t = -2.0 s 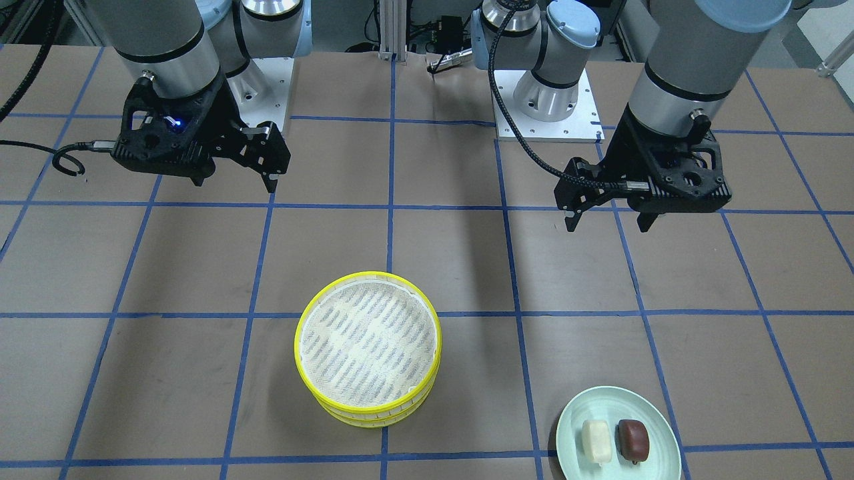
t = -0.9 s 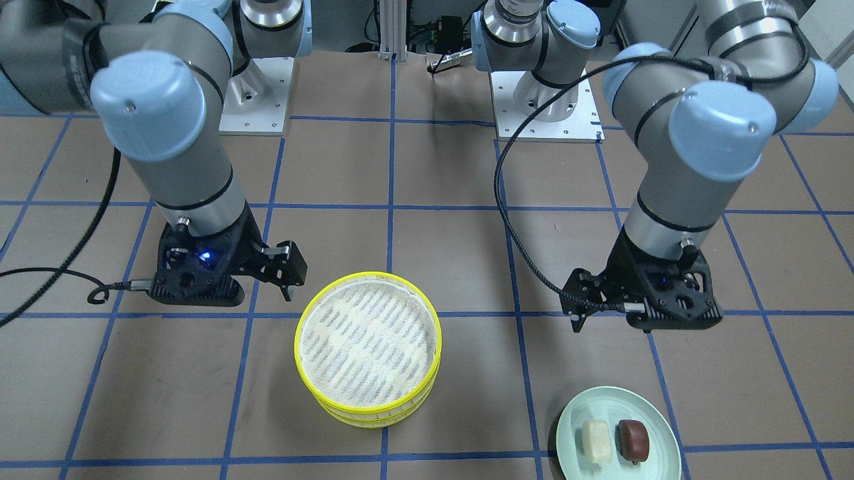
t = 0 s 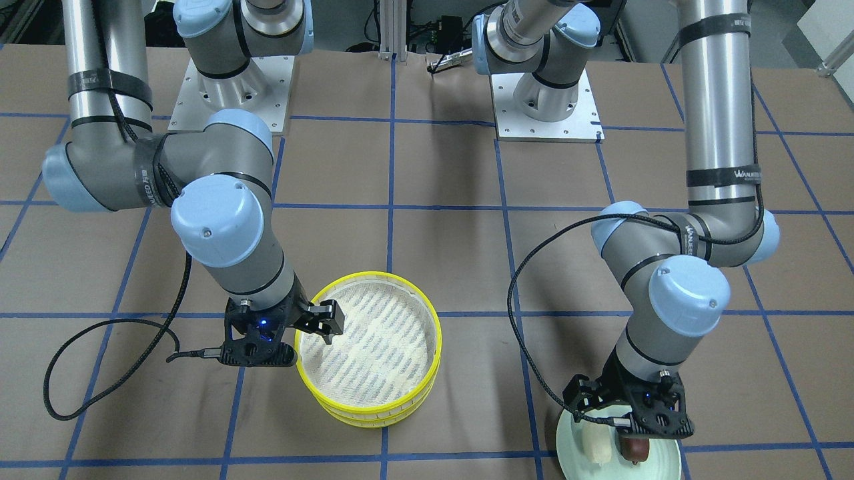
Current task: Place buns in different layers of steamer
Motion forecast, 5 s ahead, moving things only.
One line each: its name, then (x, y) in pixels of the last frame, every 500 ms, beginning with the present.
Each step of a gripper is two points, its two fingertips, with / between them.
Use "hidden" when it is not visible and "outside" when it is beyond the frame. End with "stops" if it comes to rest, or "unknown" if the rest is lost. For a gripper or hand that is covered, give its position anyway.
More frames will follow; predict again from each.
yellow-rimmed steamer layer: (368, 344) (357, 334) (345, 324) (291, 307) (211, 285) (210, 285) (209, 284) (208, 285) (208, 285) (208, 285) (237, 294)
white bun: (596, 441) (596, 441) (596, 441) (596, 441) (595, 441) (583, 433) (550, 420) (439, 385) (395, 363) (370, 356) (370, 360)
robot's left gripper: (630, 430)/(577, 428) (628, 451)/(574, 447) (623, 449)/(572, 445) (620, 449)/(575, 446) (603, 446)/(585, 445) (603, 439)/(595, 439) (533, 414)/(527, 414) (424, 375)/(419, 376) (385, 353)/(379, 355) (396, 341)/(354, 352) (445, 361)/(390, 367)
robot's right gripper: (329, 339)/(282, 339) (312, 341)/(294, 341) (296, 328)/(291, 327) (202, 298)/(196, 298) (136, 281)/(129, 281) stops

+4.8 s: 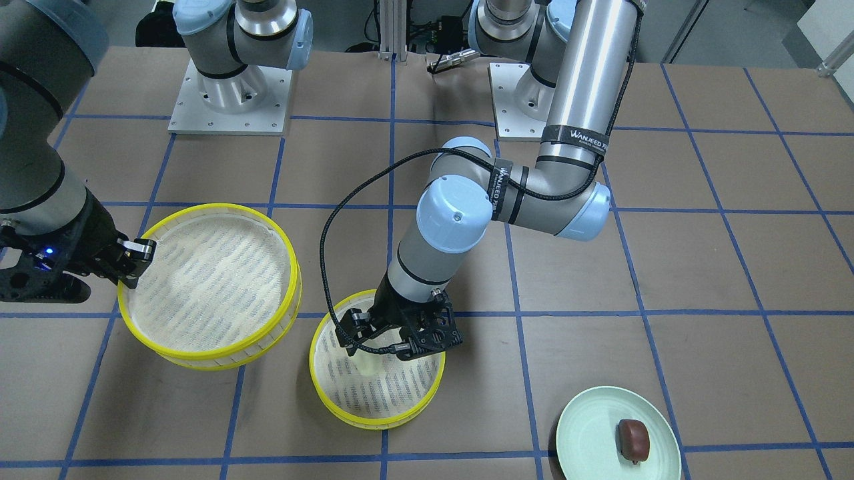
yellow-rimmed steamer layer: (208, 285) (267, 303) (326, 321) (368, 334) (370, 338) (372, 341) stops
brown bun: (634, 440) (634, 440) (634, 440) (634, 440) (634, 440) (634, 440) (635, 438) (615, 426) (564, 403) (509, 384) (452, 366)
robot's left gripper: (404, 342)/(353, 353) (511, 385)/(454, 389) (643, 408)/(585, 412) (675, 414)/(620, 414) (653, 425)/(602, 424) (641, 433)/(598, 431) (630, 433)/(618, 433) (625, 415)/(616, 415) (562, 391)/(555, 391) (436, 350)/(429, 351) (372, 323)/(366, 324)
robot's right gripper: (135, 282)/(128, 282) (154, 286)/(148, 285) (242, 301)/(236, 300) (305, 323)/(299, 322) (311, 330)/(306, 329) (309, 331)/(304, 330) (310, 331)/(305, 330) (313, 331)/(303, 329) (314, 324)/(273, 317) (268, 239)/(212, 233) (266, 213)/(199, 211)

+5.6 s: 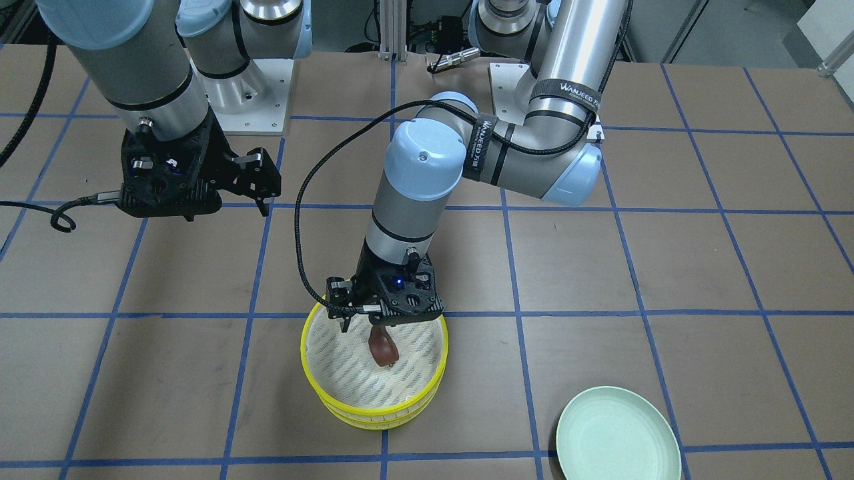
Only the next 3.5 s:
brown bun: (383, 345) (398, 331) stops
robot's left gripper: (391, 323)/(343, 328) (441, 341)/(383, 345) (576, 333)/(516, 338) (643, 248)/(579, 253) (614, 194)/(554, 196) stops

